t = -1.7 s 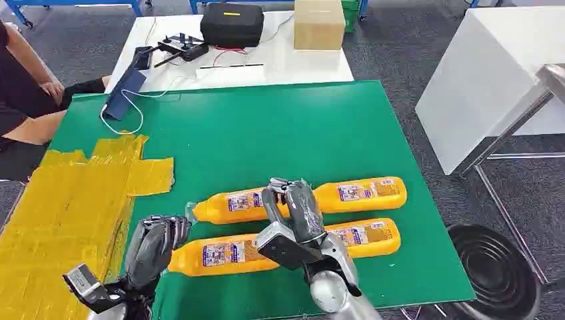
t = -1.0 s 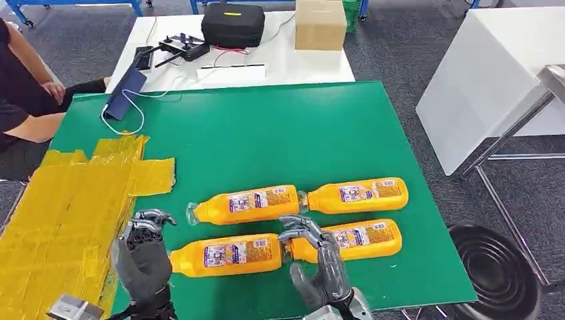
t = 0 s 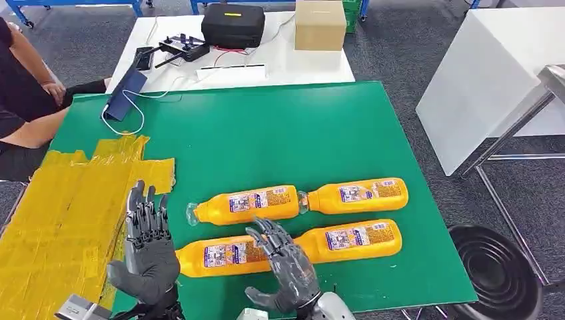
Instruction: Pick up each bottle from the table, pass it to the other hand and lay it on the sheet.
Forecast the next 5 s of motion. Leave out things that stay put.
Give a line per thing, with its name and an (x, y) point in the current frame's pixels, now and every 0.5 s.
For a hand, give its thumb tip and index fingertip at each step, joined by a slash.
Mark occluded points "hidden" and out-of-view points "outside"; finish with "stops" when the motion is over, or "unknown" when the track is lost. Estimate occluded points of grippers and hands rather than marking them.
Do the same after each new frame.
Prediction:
orange detergent bottle: (223, 255) (223, 255) (223, 255) (222, 255) (221, 254) (221, 254) (219, 253) (220, 253) (221, 253) (207, 248) (213, 227)
left robot hand: (112, 267)/(139, 183) (112, 267)/(139, 183) (111, 267)/(139, 182) (111, 265)/(141, 182) (113, 263)/(142, 181) (114, 263)/(143, 180) (106, 262)/(132, 182) (63, 270)/(80, 196) (2, 282)/(9, 215) (15, 290)/(25, 225) (51, 283)/(69, 220)
right robot hand: (247, 291)/(247, 230) (249, 290)/(242, 233) (252, 290)/(237, 236) (253, 282)/(235, 231) (251, 278)/(230, 230) (251, 278)/(230, 230) (250, 275)/(230, 230) (251, 274)/(232, 232) (252, 275)/(235, 234) (237, 284)/(237, 230) (236, 274)/(251, 212)
person's right hand: (103, 82)/(111, 80) (98, 86)/(106, 87) (92, 89)/(101, 93) (100, 86)/(108, 86) (101, 84)/(109, 83) (101, 82)/(109, 83) (101, 81)/(108, 83) (101, 83)/(108, 86) (101, 87)/(109, 89) (101, 87)/(108, 87) (101, 90)/(108, 91)

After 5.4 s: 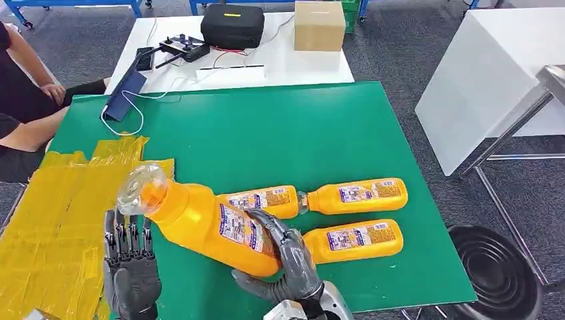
orange detergent bottle: (209, 225) (183, 247) (190, 255) (198, 263) (202, 275) (206, 277) (200, 275) (158, 263) (73, 240) (71, 240) (80, 238)
left robot hand: (119, 276)/(109, 212) (165, 268)/(126, 209) (180, 280)/(149, 211) (194, 292)/(172, 214) (217, 302)/(200, 233) (221, 302)/(205, 250) (220, 297)/(204, 247) (185, 275)/(161, 233) (112, 239)/(65, 209) (106, 253)/(75, 211) (111, 250)/(105, 210)
right robot hand: (233, 272)/(247, 210) (219, 287)/(217, 231) (217, 293)/(213, 236) (215, 298)/(208, 242) (217, 302)/(210, 254) (218, 303)/(212, 255) (217, 303)/(205, 251) (221, 305)/(211, 241) (234, 308)/(237, 229) (247, 276)/(242, 205) (258, 230)/(254, 168)

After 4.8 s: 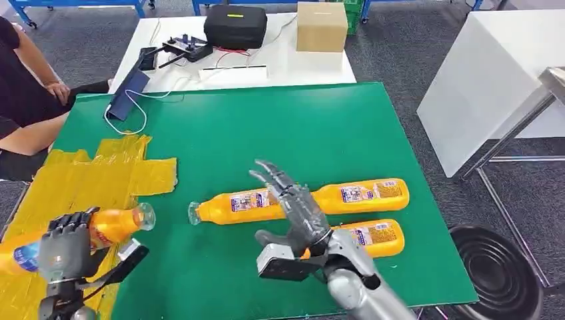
orange detergent bottle: (71, 239) (95, 236) (114, 226) (123, 217) (126, 213) (127, 210) (127, 210) (127, 210) (119, 189) (123, 155) (148, 110)
orange detergent bottle: (245, 205) (245, 205) (245, 205) (245, 205) (245, 205) (247, 206) (254, 207) (251, 194) (194, 170) (150, 165) (145, 194)
orange detergent bottle: (355, 196) (355, 196) (355, 196) (355, 196) (355, 196) (356, 196) (363, 195) stops
left robot hand: (106, 250)/(95, 210) (119, 250)/(119, 210) (130, 242)/(136, 202) (136, 231)/(147, 190) (140, 223)/(155, 183) (146, 215)/(154, 176) (128, 217)/(138, 150) (130, 217)/(139, 155) (93, 243)/(106, 181) (80, 261)/(87, 196) (116, 257)/(103, 187)
right robot hand: (257, 234)/(250, 171) (259, 224)/(259, 163) (266, 209)/(265, 154) (264, 199)/(259, 154) (256, 204)/(247, 166) (260, 220)/(252, 184) (270, 221)/(269, 188) (272, 212)/(269, 180) (232, 197)/(227, 151) (199, 197)/(193, 141) (194, 220)/(185, 167)
person's right hand: outside outside outside outside outside outside outside (53, 84)/(62, 89) (67, 137)/(70, 146) (93, 154)/(95, 168) (133, 100)/(142, 115)

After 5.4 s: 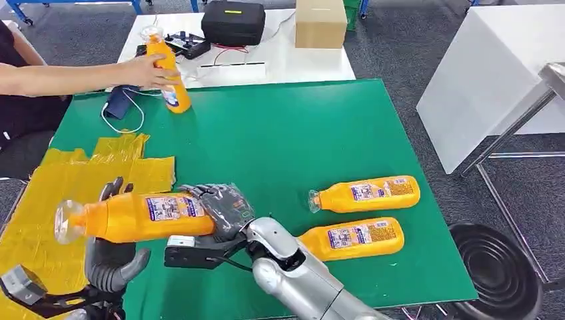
orange detergent bottle: (168, 73) (163, 62) stops
orange detergent bottle: (141, 217) (124, 232) (111, 248) (102, 261) (94, 262) (50, 256) (89, 233) (121, 235) (119, 240) (107, 242) (97, 240)
left robot hand: (146, 253)/(115, 180) (143, 256)/(107, 183) (137, 267)/(113, 206) (132, 277)/(120, 227) (121, 277)/(105, 229) (70, 274)/(51, 229) (109, 258)/(111, 210) (142, 254)/(148, 214) (140, 257)/(145, 219) (123, 260)/(128, 215) (109, 258)/(106, 208)
right robot hand: (190, 239)/(179, 188) (179, 255)/(165, 202) (171, 267)/(155, 213) (167, 277)/(149, 220) (164, 267)/(148, 202) (148, 215)/(141, 140) (211, 196)/(216, 135) (257, 209)/(261, 150) (266, 216)/(268, 158) (294, 243)/(290, 185) (318, 264)/(309, 206)
person's right hand: (164, 57)/(179, 73) (162, 46)/(177, 62) (126, 63)/(139, 75) (92, 82)/(102, 89) (100, 79)/(106, 86) stops

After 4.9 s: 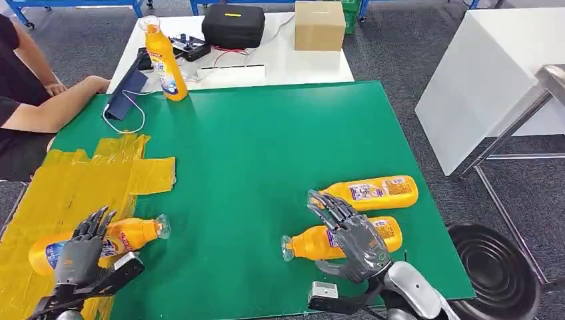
orange detergent bottle: (97, 243) (97, 229) (99, 227) (97, 215) (94, 201) (85, 173) (110, 136) (144, 96) (156, 78) (155, 76) (154, 74)
orange detergent bottle: (344, 240) (344, 240) (344, 240) (344, 240) (343, 240) (339, 241) (348, 246) (361, 253) (337, 229) (287, 185) (238, 156)
left robot hand: (110, 263)/(115, 212) (89, 249)/(75, 197) (5, 279)/(44, 198) (3, 294)/(51, 208) (2, 304)/(56, 215) (2, 295)/(56, 209) (5, 290)/(58, 205) (9, 285)/(61, 203) (29, 281)/(73, 201) (59, 278)/(91, 201) (89, 276)/(107, 200)
right robot hand: (317, 263)/(308, 206) (327, 269)/(316, 211) (349, 282)/(344, 227) (369, 274)/(369, 219) (379, 268)/(381, 213) (352, 268)/(342, 217) (355, 271)/(343, 225) (366, 276)/(354, 234) (342, 253)/(334, 209) (293, 213)/(294, 163) (247, 187)/(253, 132)
person's right hand: (103, 79)/(110, 85) (98, 75)/(105, 81) (71, 57)/(79, 62) (75, 133)/(74, 141) (79, 188)/(74, 200) (85, 158)/(93, 177) (90, 108)/(102, 128) (95, 54)/(107, 72) (99, 44)/(110, 59) (101, 65)/(110, 74) (103, 81)/(110, 87)
person's left hand: (65, 87)/(60, 94) (65, 87)/(60, 94) (65, 88)/(60, 97) (67, 88)/(62, 101) (69, 89)/(64, 104) (68, 90)/(64, 105) (68, 90)/(65, 104) (69, 90)/(65, 102) (69, 89)/(65, 100) (69, 87)/(65, 96) (69, 86)/(64, 94)

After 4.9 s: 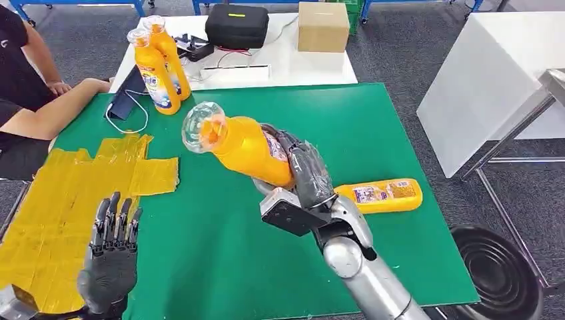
orange detergent bottle: (247, 150) (203, 180) (159, 211) (136, 235) (127, 254) (122, 262) (126, 263) (103, 253) (57, 238) (53, 254) (100, 245)
left robot hand: (84, 276)/(105, 201) (111, 278)/(114, 195) (139, 280)/(122, 190) (154, 278)/(122, 190) (160, 272)/(116, 195) (159, 274)/(131, 224) (161, 277)/(137, 230) (137, 271)/(123, 223) (93, 259)/(92, 210) (87, 261)/(82, 219) (122, 268)/(133, 223)
right robot hand: (254, 180)/(261, 126) (218, 211)/(218, 156) (182, 242)/(174, 186) (167, 262)/(152, 207) (165, 274)/(146, 222) (164, 278)/(147, 227) (167, 286)/(144, 224) (214, 266)/(197, 199) (289, 225)/(286, 164) (316, 210)/(310, 155) (313, 213)/(304, 157)

